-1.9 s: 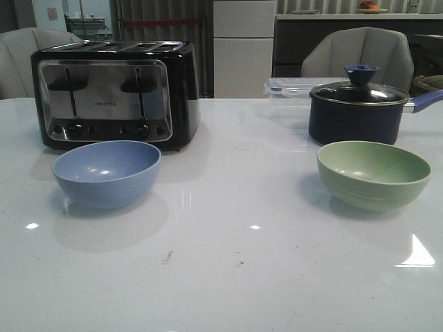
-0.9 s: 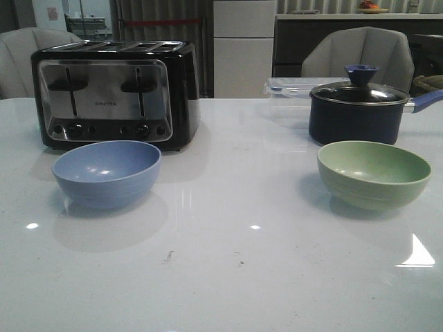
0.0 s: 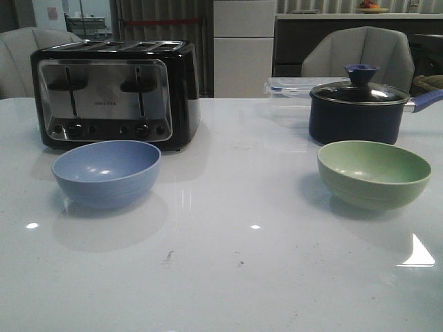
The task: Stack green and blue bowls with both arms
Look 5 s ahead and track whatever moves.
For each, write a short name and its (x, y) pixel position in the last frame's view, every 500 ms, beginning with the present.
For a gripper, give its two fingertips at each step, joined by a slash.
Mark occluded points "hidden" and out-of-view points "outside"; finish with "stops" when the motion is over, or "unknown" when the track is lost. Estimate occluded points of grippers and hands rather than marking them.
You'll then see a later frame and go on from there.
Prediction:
green bowl: (374, 175) (374, 175) (374, 175) (372, 175) (342, 155) (247, 181) (237, 193) (230, 204) (226, 208) stops
robot's left gripper: outside outside outside outside outside outside outside outside outside outside/(31, 151) (46, 168)/(90, 172)
robot's right gripper: outside outside (411, 153)/outside (397, 178)/(432, 182) (399, 159)/(413, 160) (286, 170)/(299, 169) (255, 192)/(280, 188) (285, 114)/(313, 107) (422, 100)/outside (428, 94)/outside (428, 94)/outside

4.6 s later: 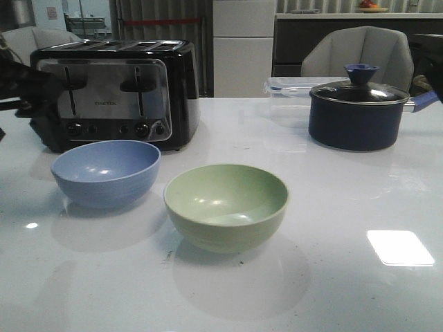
blue bowl: (107, 174) (107, 174) (108, 174) (153, 167) (200, 160) (228, 163) (227, 184) (227, 189) stops
robot's left gripper: (2, 151)/(53, 156) (53, 173)/(96, 177) (67, 178)/(86, 180) (65, 129)/(74, 130) (148, 114)/(157, 114) (185, 163)/(194, 164) (174, 172)/(204, 177) (93, 71)/(127, 77) outside outside outside
robot's right gripper: (428, 94)/outside (428, 94)/outside (428, 94)/outside (428, 94)/outside (428, 94)/outside (428, 94)/outside (428, 94)/outside (428, 94)/outside (428, 94)/outside (428, 94)/outside (438, 90)/outside

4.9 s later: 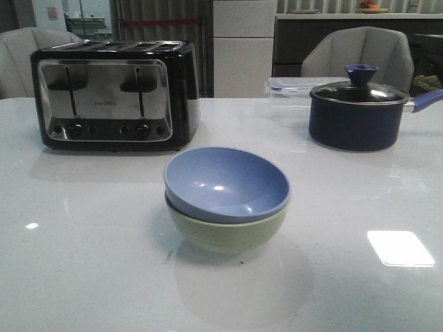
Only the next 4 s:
robot's right gripper: (438, 90)/outside (438, 90)/outside (438, 91)/outside (438, 91)/outside (439, 91)/outside (439, 91)/outside outside outside outside

